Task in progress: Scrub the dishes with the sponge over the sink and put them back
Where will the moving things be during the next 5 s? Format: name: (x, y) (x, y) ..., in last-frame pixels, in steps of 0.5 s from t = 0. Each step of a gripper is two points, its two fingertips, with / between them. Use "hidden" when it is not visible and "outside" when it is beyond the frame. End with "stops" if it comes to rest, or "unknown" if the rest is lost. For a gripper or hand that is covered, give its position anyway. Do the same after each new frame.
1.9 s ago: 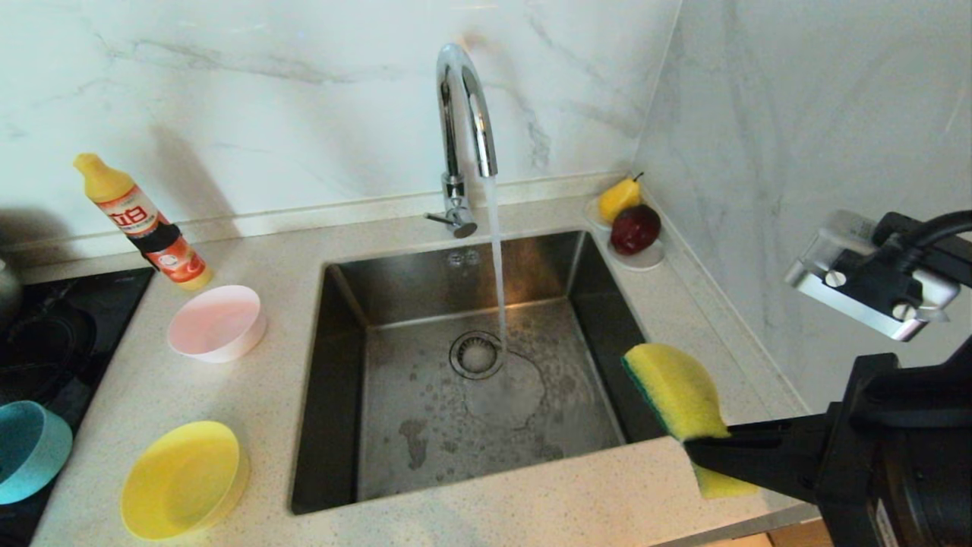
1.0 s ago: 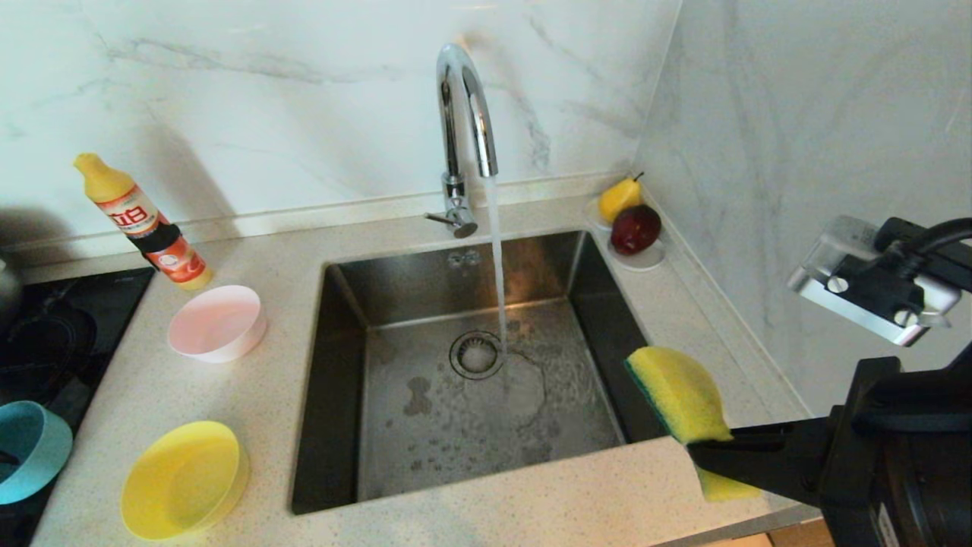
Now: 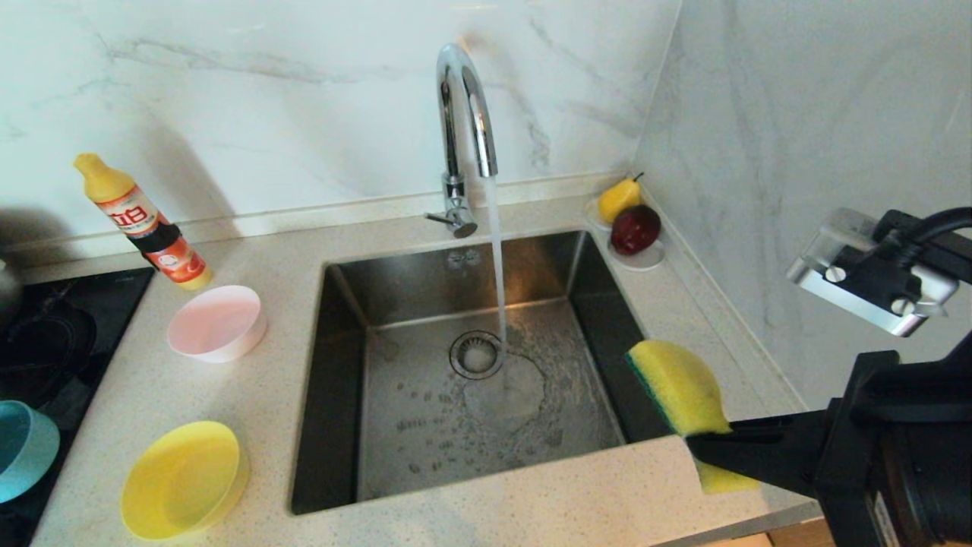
blue speckled bowl: (6, 451) (0, 385) (41, 262) (194, 249) (346, 281) (457, 305) (480, 311) (484, 311) (488, 310) (482, 309) (464, 307)
robot's left gripper: outside outside outside (177, 283)/(179, 282) (352, 312)/(354, 311) (427, 329)/(429, 328) (448, 334)/(449, 333) (458, 332)/(459, 331) stops

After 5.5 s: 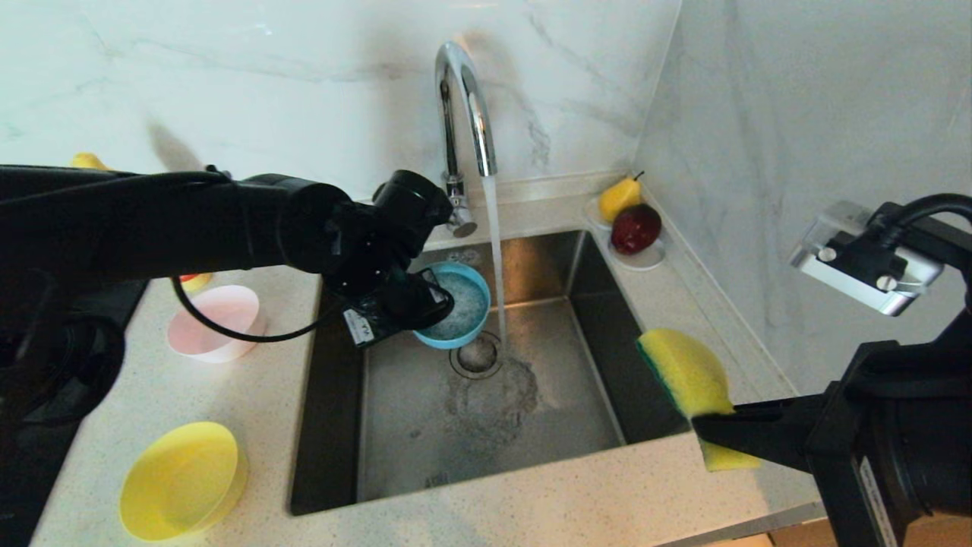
blue speckled bowl: (447, 305) (392, 243) (372, 194) (354, 150) (341, 134) (339, 150) (360, 226) (380, 303) (424, 321) (462, 315) (466, 318)
yellow and green sponge: (699, 398) (689, 401) (684, 405) (681, 407) (677, 405) (672, 404) (664, 403) (657, 403) (599, 405) (539, 401) (526, 381)
robot's left gripper: (409, 324)/(411, 323) (350, 262)/(352, 261) (331, 199)/(333, 198) (316, 157)/(318, 156) (285, 109)/(288, 108) (311, 165)/(313, 164) (314, 277)/(317, 277) (326, 331)/(328, 331) (390, 326)/(393, 326) (419, 313)/(421, 313) (421, 312)/(424, 312)
robot's right gripper: (697, 433)/(698, 431) (689, 436)/(691, 434) (683, 441)/(685, 439) (682, 442)/(683, 440) (677, 441)/(678, 440) (676, 437)/(678, 436) (667, 437)/(669, 435) (658, 441)/(659, 440) (599, 464)/(601, 463) (508, 458)/(510, 457) (492, 428)/(494, 428)

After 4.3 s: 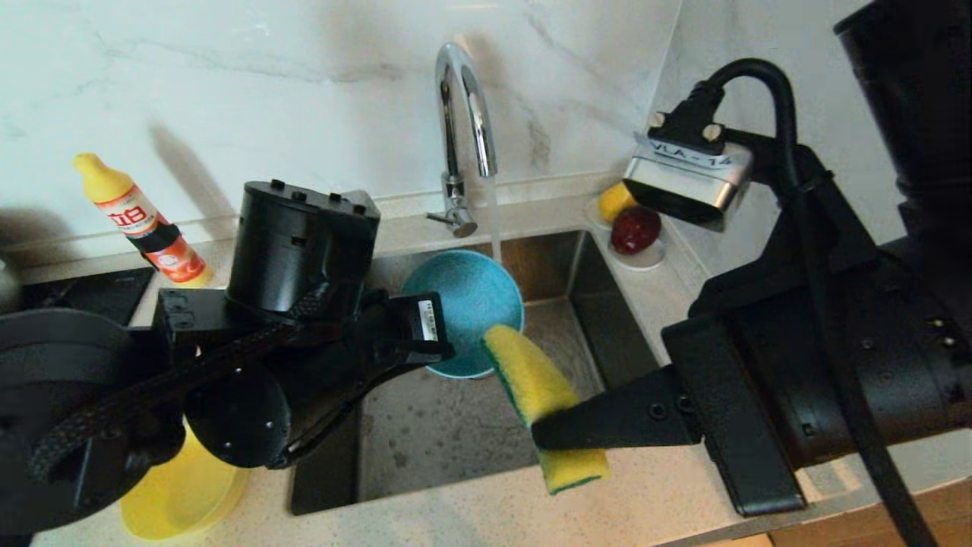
blue speckled bowl: (460, 315) (465, 317) (469, 320) (474, 323) (475, 334) (478, 340) (481, 345) (481, 340) (481, 336) (480, 333) (475, 331)
yellow and green sponge: (544, 407) (531, 388) (518, 368) (507, 348) (519, 324) (503, 328) (486, 333) (493, 346) (500, 360) (496, 373) (473, 380)
robot's left gripper: (414, 309)/(417, 309) (421, 314)/(423, 314) (425, 312)/(427, 312) (427, 316)/(429, 316) (431, 325)/(434, 325) (430, 334)/(433, 334) (433, 332)/(436, 332) (433, 334)/(435, 334) (433, 326)/(436, 326) stops
robot's right gripper: (530, 453)/(532, 452) (494, 438)/(496, 438) (483, 410)/(485, 410) (492, 372)/(493, 372) (505, 341)/(507, 341) (488, 336)/(489, 336) (468, 352)/(470, 353) (485, 351)/(486, 351) (506, 374)/(507, 375) (480, 402)/(482, 402) (453, 407)/(454, 407)

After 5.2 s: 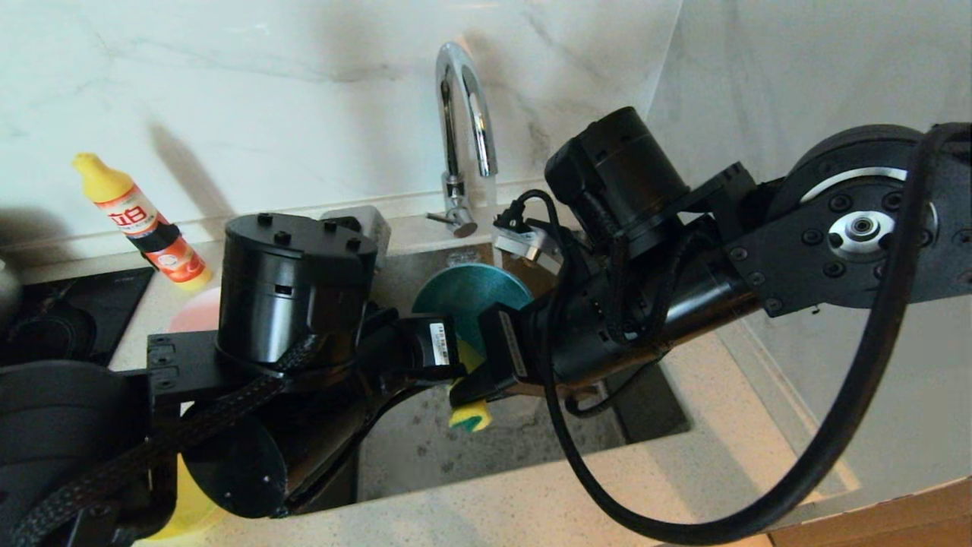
blue speckled bowl: (472, 330) (464, 330) (460, 330) (459, 340) (461, 347) (461, 346) (458, 345) (457, 343) (453, 329) (456, 320) (451, 321)
yellow and green sponge: (465, 381) (473, 373) (493, 350) (496, 329) (484, 322) (474, 331) (494, 334) (501, 334) (473, 372) (448, 413) (485, 369)
robot's left gripper: (428, 319)/(431, 319) (422, 318)/(424, 318) (417, 316)/(420, 316) (414, 328)/(417, 328) (415, 334)/(417, 334) (413, 334)/(415, 333) (410, 333)/(413, 333) (410, 331)/(413, 331) (409, 315)/(411, 315) stops
robot's right gripper: (442, 411)/(444, 411) (451, 401)/(453, 401) (479, 381)/(480, 381) (483, 326)/(484, 326) (464, 328)/(465, 329) (445, 353)/(447, 354) (480, 354)/(482, 354) (495, 355)/(496, 355) (455, 402)/(457, 402) (416, 450)/(419, 450) (458, 402)/(460, 402)

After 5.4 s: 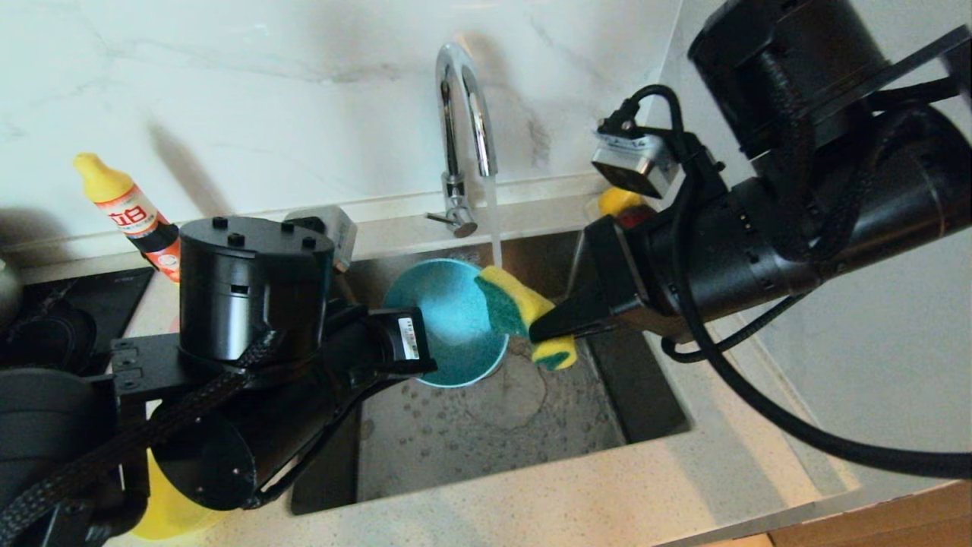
blue speckled bowl: (445, 322) (440, 354) (457, 350) (468, 331) (481, 320) (476, 310) (469, 306) (469, 305) (471, 301) (471, 294) (462, 291)
yellow and green sponge: (527, 318) (605, 274) (631, 296) (642, 315) (649, 325) (649, 342) (632, 348) (630, 355) (629, 359) (626, 360) (625, 365)
robot's left gripper: (400, 314)/(402, 314) (399, 356)/(401, 356) (425, 364)/(427, 364) (436, 350)/(438, 349) (450, 339)/(451, 338) (446, 330)/(447, 329) (441, 324)/(442, 323) (440, 323)/(442, 322) (444, 321)/(446, 320) (445, 313)/(447, 312) (442, 310)/(443, 309)
robot's right gripper: (526, 342)/(528, 342) (594, 289)/(595, 290) (619, 321)/(620, 322) (629, 338)/(631, 338) (639, 349)/(640, 350) (641, 370)/(642, 370) (623, 373)/(624, 373) (620, 379)/(621, 379) (621, 386)/(622, 386) (615, 388)/(616, 388) (612, 396)/(614, 396)

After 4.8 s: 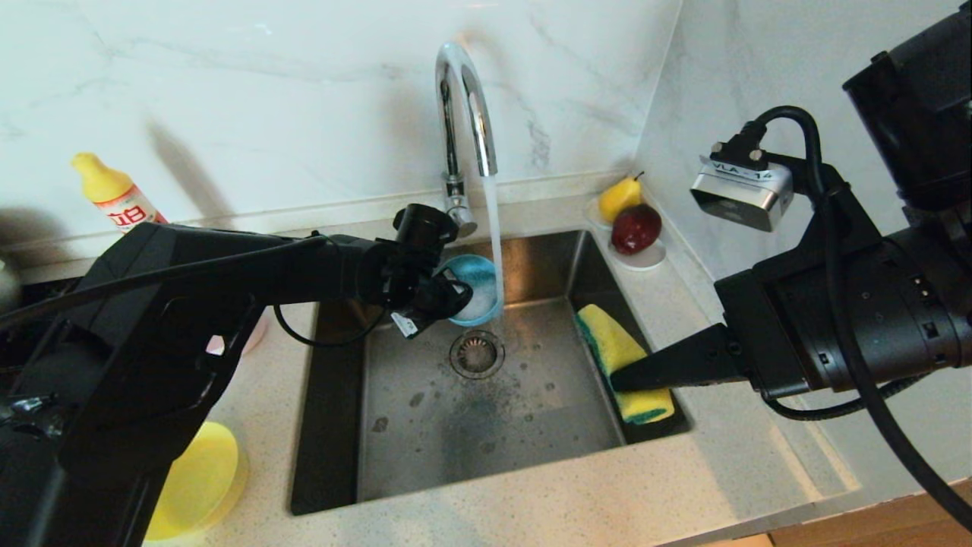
blue speckled bowl: (468, 290) (452, 292) (436, 294) (410, 239) (381, 174) (354, 116) (342, 110) (326, 163) (200, 194) (85, 223) (21, 260)
yellow and green sponge: (624, 365) (625, 366) (626, 368) (625, 362) (623, 356) (620, 356) (615, 362) (621, 357) (638, 349) stops
robot's left gripper: (442, 311)/(443, 310) (439, 312)/(441, 311) (406, 311)/(408, 310) (364, 254)/(366, 254) (339, 175)/(341, 175) (318, 122)/(321, 122) (293, 97)/(295, 96) (312, 183)/(314, 182) (147, 212)/(150, 211) (28, 251)/(30, 250) outside
robot's right gripper: (613, 392)/(614, 392) (614, 399)/(616, 399) (614, 396)/(615, 396) (619, 390)/(620, 390) (617, 383)/(618, 383) (608, 381)/(610, 381) (603, 388)/(604, 388) (611, 380)/(612, 380) (630, 370)/(631, 371) stops

